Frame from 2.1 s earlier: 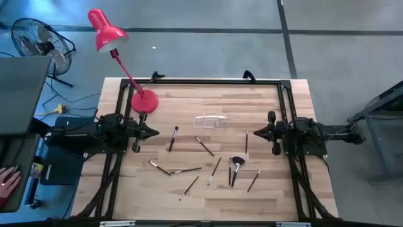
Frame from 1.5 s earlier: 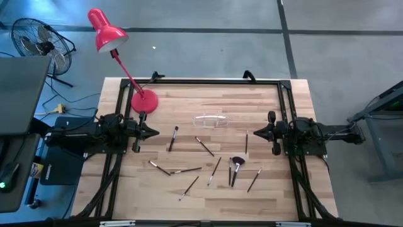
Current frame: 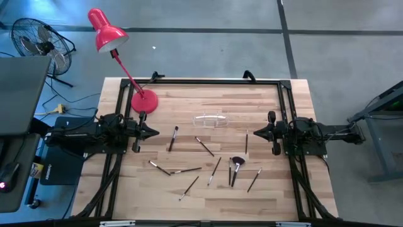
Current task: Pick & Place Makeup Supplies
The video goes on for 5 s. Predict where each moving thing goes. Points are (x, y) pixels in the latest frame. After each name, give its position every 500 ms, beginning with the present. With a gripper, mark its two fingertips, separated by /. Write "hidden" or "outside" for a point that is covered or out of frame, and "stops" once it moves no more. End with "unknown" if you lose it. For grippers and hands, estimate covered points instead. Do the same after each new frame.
robot's left gripper: (159, 134)/(159, 134) (158, 130)/(158, 130) (161, 116)/(161, 116) (169, 103)/(169, 103) (167, 111)/(172, 114) (166, 126)/(172, 128) (169, 130)/(175, 133) (172, 132)/(177, 134) (174, 133)/(178, 135) (176, 134)/(177, 135) (177, 128)/(178, 129)

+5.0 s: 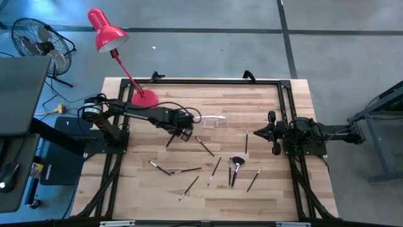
thick black makeup brush: (173, 136) (171, 118) (194, 108) (201, 107) (200, 110) (199, 112) stops
robot's left gripper: (177, 128)/(178, 129) (176, 108)/(177, 109) (197, 102)/(198, 103) (204, 101)/(205, 102) (205, 105)/(206, 106) (202, 105)/(203, 106) (202, 105)/(203, 107) (204, 99)/(207, 104) (202, 103)/(205, 107) (187, 122)/(190, 124) (193, 144)/(193, 144)

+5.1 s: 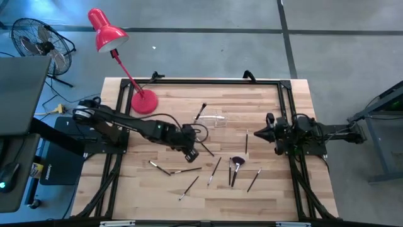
robot's left gripper: (193, 147)/(193, 147) (179, 148)/(179, 148) (172, 143)/(172, 143) stops
robot's right gripper: (254, 134)/(254, 134) (247, 131)/(247, 131) (247, 135)/(247, 135) (248, 133)/(248, 133) (248, 132)/(248, 132) (245, 133)/(249, 132) (246, 138)/(250, 137) (245, 136)/(248, 136) stops

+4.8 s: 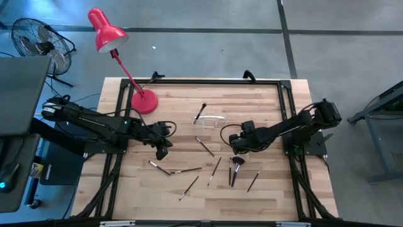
robot's left gripper: (172, 145)/(172, 145) (172, 145)/(172, 145) (172, 145)/(172, 145) (172, 145)/(172, 145) (174, 145)/(174, 145) (177, 143)/(177, 143) (177, 141)/(177, 141) (179, 140)/(179, 140) (180, 137)/(180, 137) (179, 134)/(181, 136) (177, 134)/(179, 136)
robot's right gripper: (244, 133)/(244, 133) (246, 136)/(246, 136) (248, 134)/(250, 134) (247, 135)/(250, 134) (250, 134)/(251, 133) (250, 133)/(251, 133) (249, 129)/(250, 129) (247, 133)/(247, 133) (245, 133)/(245, 133) (236, 135)/(236, 135) (221, 137)/(221, 137)

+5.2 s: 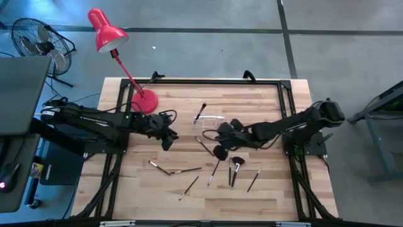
slim makeup brush with silver ferrule: (205, 146) (205, 146) (205, 146) (205, 146) (204, 149) (205, 148) (208, 141) (210, 137) (210, 138) (209, 140) (207, 144)
robot's left gripper: (177, 135)/(179, 138) (170, 142)/(171, 145) (176, 139)/(176, 143) (177, 142)/(177, 146) (177, 143)/(177, 147) (181, 143)/(181, 146) (181, 142)/(182, 145) (187, 139)/(187, 143) (186, 139)/(187, 143) (187, 138)/(187, 142) (187, 145)/(187, 149)
robot's right gripper: (215, 139)/(215, 139) (211, 139)/(211, 139) (212, 147)/(212, 146) (205, 153)/(208, 148) (212, 155)/(212, 154) (212, 152)/(212, 152) (212, 150)/(212, 150) (214, 139)/(214, 138) (213, 142)/(215, 137) (215, 145)/(216, 142) (213, 154)/(213, 153)

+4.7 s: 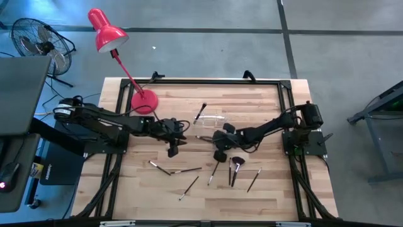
slim makeup brush with silver ferrule: (209, 141) (206, 146) (203, 152) (203, 152) (203, 152) (203, 152) (204, 152) (205, 152) (206, 151) stops
robot's left gripper: (187, 140)/(187, 143) (189, 146)/(189, 150) (194, 148)/(193, 152) (194, 149)/(194, 153) (193, 152)/(193, 152) (193, 152)/(193, 152) (192, 152)/(192, 152) (196, 151)/(196, 151) (198, 150)/(198, 150) (201, 149)/(201, 149) (201, 146)/(201, 146)
robot's right gripper: (215, 148)/(215, 147) (213, 156)/(213, 155) (213, 155)/(213, 155) (213, 155)/(213, 155) (212, 156)/(213, 154) (211, 152)/(212, 147) (211, 152)/(213, 145) (211, 152)/(213, 145) (212, 152)/(214, 145) (214, 152)/(215, 144) (212, 153)/(213, 147)

